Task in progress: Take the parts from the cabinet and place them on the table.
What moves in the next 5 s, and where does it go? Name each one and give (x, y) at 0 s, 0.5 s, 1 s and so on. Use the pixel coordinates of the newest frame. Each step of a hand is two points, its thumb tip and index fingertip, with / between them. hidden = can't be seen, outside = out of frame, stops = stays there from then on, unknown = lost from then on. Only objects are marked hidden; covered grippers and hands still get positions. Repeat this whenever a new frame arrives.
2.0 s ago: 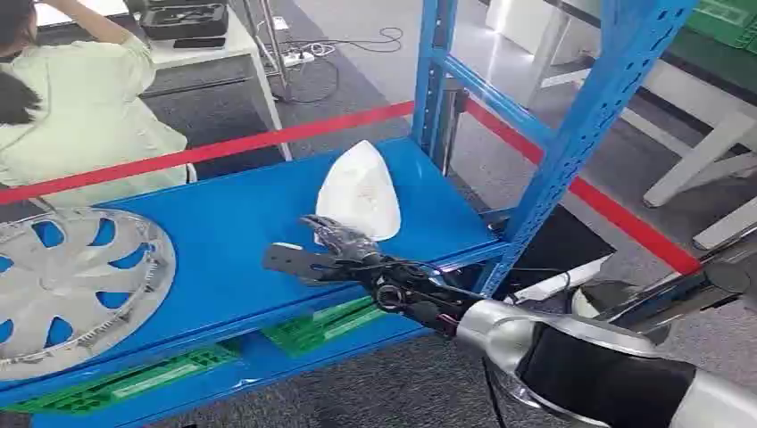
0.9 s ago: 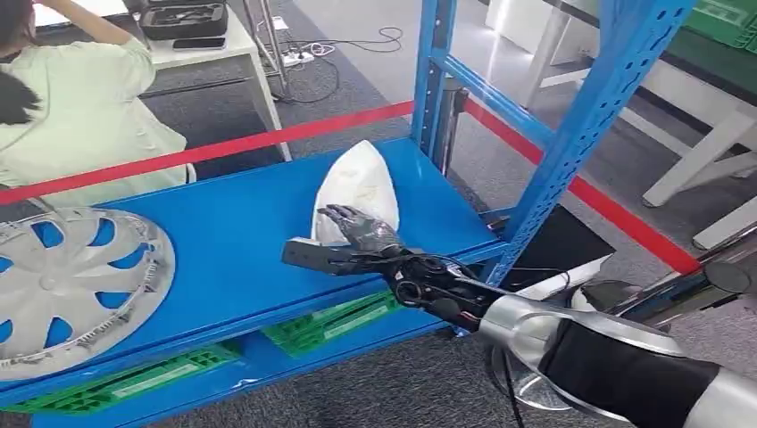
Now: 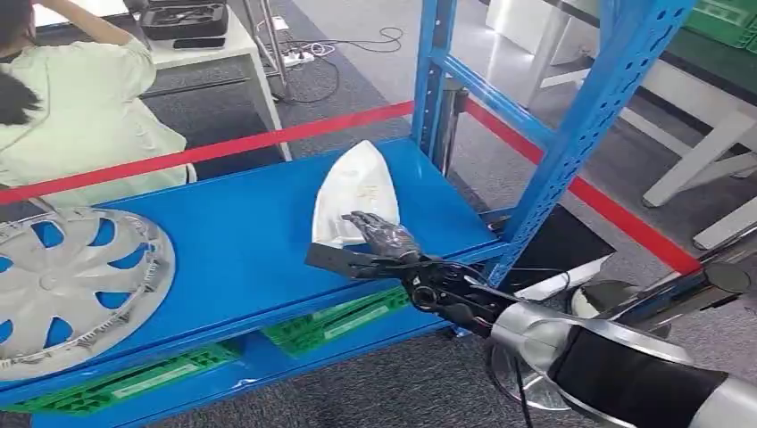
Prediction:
right robot hand: (342, 271)/(342, 216) (346, 270)/(345, 215) (347, 270)/(345, 214) (349, 261)/(349, 205) (353, 249)/(354, 195) (353, 249)/(352, 195) (349, 249)/(346, 195) (341, 253)/(338, 199) (332, 258)/(328, 205) (322, 262)/(318, 211) (324, 260)/(322, 219)

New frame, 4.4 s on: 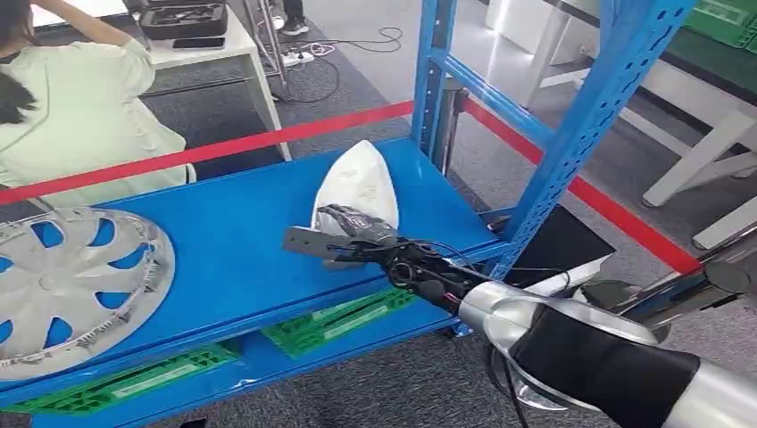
white plastic mirror cover: (356, 197) (360, 200) (364, 202) (370, 198) (367, 188) (343, 183) (312, 187) (282, 192) (221, 214) (146, 254) (108, 307)
right robot hand: (322, 262)/(317, 209) (323, 260)/(321, 218) (325, 258)/(325, 226) (329, 244)/(332, 218) (327, 221)/(333, 196) (310, 205)/(318, 181) (290, 204)/(293, 181) (269, 203)/(269, 181) (229, 223)/(224, 200) (181, 263)/(169, 237) (156, 324)/(139, 295)

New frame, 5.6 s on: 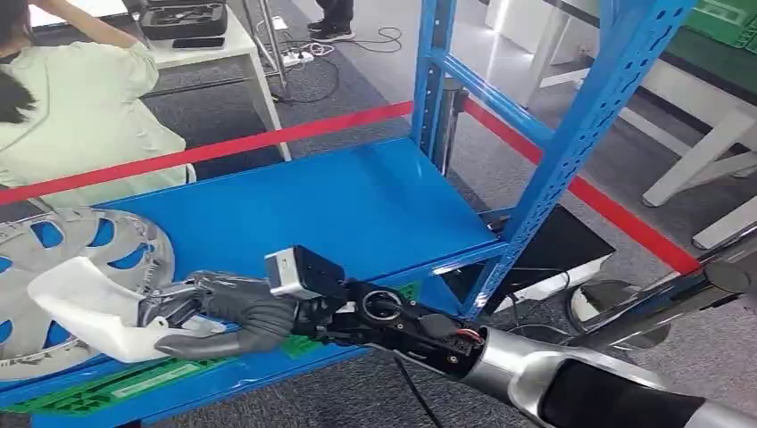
white plastic mirror cover: (111, 312) (111, 312) (111, 312) (112, 311) (119, 301) (127, 282) (134, 274) (116, 279) (130, 273) (112, 280) (113, 285)
right robot hand: (155, 345)/(141, 319) (156, 347)/(141, 321) (157, 349)/(142, 323) (157, 349)/(142, 324) (155, 341)/(144, 315) (159, 326)/(149, 301) (172, 320)/(161, 296) (157, 324)/(147, 299) (172, 318)/(161, 294) (162, 323)/(150, 299) (167, 328)/(154, 304)

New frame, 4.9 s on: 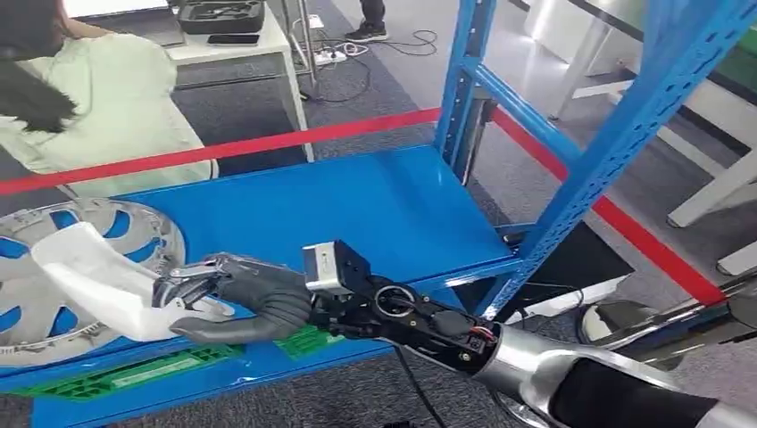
white plastic mirror cover: (115, 284) (104, 288) (117, 284) (112, 289) (118, 286) (110, 284) (116, 279) (122, 276) (115, 276) (108, 273) (107, 267)
right robot hand: (169, 328)/(156, 303) (160, 332)/(147, 307) (172, 326)/(159, 302) (167, 329)/(154, 305) (171, 327)/(158, 302) (167, 323)/(154, 300) (171, 318)/(158, 294) (176, 314)/(165, 290) (172, 314)/(161, 289) (168, 311)/(156, 286) (166, 304)/(154, 279)

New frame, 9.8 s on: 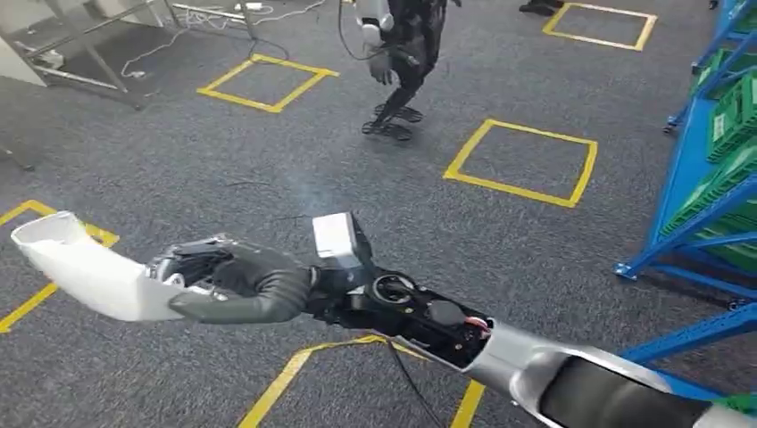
right robot hand: (169, 304)/(156, 279) (176, 303)/(165, 279) (175, 304)/(163, 280) (168, 306)/(156, 282) (161, 308)/(148, 283) (167, 305)/(155, 280) (172, 303)/(161, 278) (164, 307)/(152, 282) (157, 310)/(144, 285) stops

